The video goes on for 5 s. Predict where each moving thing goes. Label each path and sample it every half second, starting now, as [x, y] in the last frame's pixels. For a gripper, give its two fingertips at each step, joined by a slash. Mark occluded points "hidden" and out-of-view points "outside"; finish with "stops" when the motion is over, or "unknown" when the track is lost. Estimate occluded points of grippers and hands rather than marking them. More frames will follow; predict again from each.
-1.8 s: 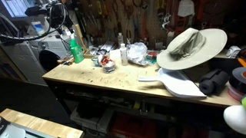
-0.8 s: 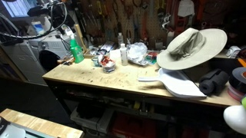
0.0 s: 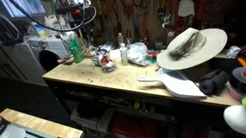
gripper: [92, 35]/[81, 38] [98, 37]/[86, 37] [99, 37]/[87, 38] [103, 44]/[90, 45] [100, 53]/[88, 51] [100, 54]/[89, 52] [104, 52]/[93, 51] [105, 54]/[95, 52] [105, 55]/[96, 54] [106, 57]/[98, 55] [105, 58]/[99, 57]

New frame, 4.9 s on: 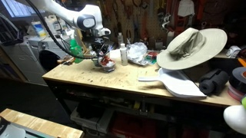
small round metal tin: [96, 60] [96, 59] [96, 59] [95, 56] [94, 53] [81, 45] [81, 49] [83, 54] [84, 60] [81, 68] [79, 73]
gripper: [105, 57]/[99, 56] [104, 58]/[101, 57] [106, 54]/[103, 54] [106, 51]/[102, 50] [97, 49]/[92, 48] [84, 52]/[78, 49] [83, 55]/[78, 51] [88, 61]/[84, 57] [88, 60]/[84, 56] [90, 68]/[86, 64] [84, 75]/[80, 71]

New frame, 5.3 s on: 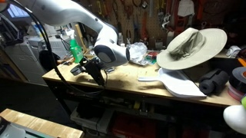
small round metal tin: [77, 70] [79, 67] hidden hidden hidden hidden hidden hidden hidden [86, 69] [86, 69]
gripper: [82, 72]/[78, 68] [83, 69]/[80, 65] [87, 69]/[84, 65] [87, 69]/[84, 66] [89, 71]/[83, 64] [89, 72]/[82, 64] [93, 71]/[84, 63] [94, 72]/[83, 66] [90, 70]/[78, 65] [86, 68]/[75, 62] [80, 55]/[69, 48]

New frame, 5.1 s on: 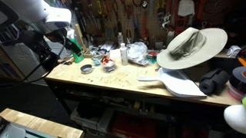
gripper: [80, 56]/[69, 49] [81, 57]/[70, 50] [83, 51]/[73, 44] [92, 38]/[85, 33] [103, 36]/[97, 33] [112, 36]/[106, 33] [117, 36]/[110, 34] [117, 37]/[111, 34] [121, 40]/[115, 38] [125, 42]/[119, 41] [126, 44]/[120, 43]

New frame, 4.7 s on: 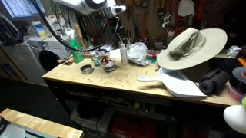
translucent white plastic bottle: [124, 55] [124, 55] [124, 55] [124, 55] [124, 55] [124, 55] [124, 55] [124, 55] [125, 56] [125, 58] [117, 60]
gripper: [125, 43]/[120, 41] [126, 45]/[120, 44] [127, 45]/[120, 45] [127, 45]/[119, 45] [126, 45]/[118, 43] [127, 46]/[119, 45] [126, 47]/[121, 46] [126, 48]/[123, 47] [126, 47]/[123, 47] [127, 49]/[123, 48] [119, 49]/[115, 49]

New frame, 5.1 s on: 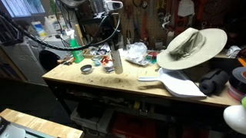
translucent white plastic bottle: [116, 60] [101, 62] [87, 64] [83, 62] [79, 60] [78, 58] [80, 59] [82, 60] [84, 61] stops
gripper: [117, 50]/[113, 50] [101, 55]/[96, 55] [86, 54]/[82, 54] [80, 50]/[75, 50] [80, 50]/[75, 50] [77, 49]/[73, 49] [79, 49]/[75, 49] [82, 51]/[78, 51] [83, 52]/[78, 53] stops

